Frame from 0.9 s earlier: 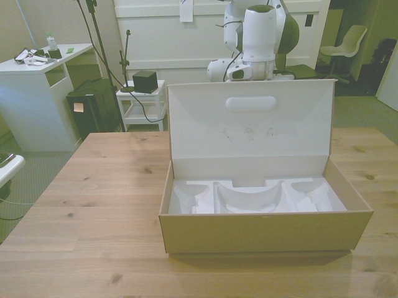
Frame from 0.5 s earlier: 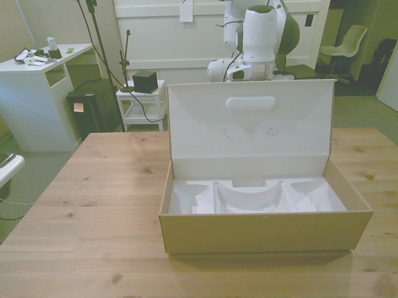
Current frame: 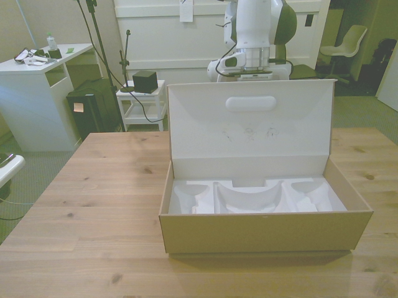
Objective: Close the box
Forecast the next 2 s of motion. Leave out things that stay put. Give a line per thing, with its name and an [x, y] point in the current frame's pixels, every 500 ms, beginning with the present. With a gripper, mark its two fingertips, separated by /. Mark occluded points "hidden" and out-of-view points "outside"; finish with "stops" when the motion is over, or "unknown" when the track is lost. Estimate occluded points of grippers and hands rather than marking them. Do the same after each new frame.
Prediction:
brown cardboard box with hinged lid: [257, 170] [257, 170] [259, 174] [261, 188] [262, 206]
robot gripper: [236, 131]/[271, 130] [222, 114]/[259, 114] [216, 118]/[254, 119] [215, 120]/[252, 120] [219, 119]/[254, 117]

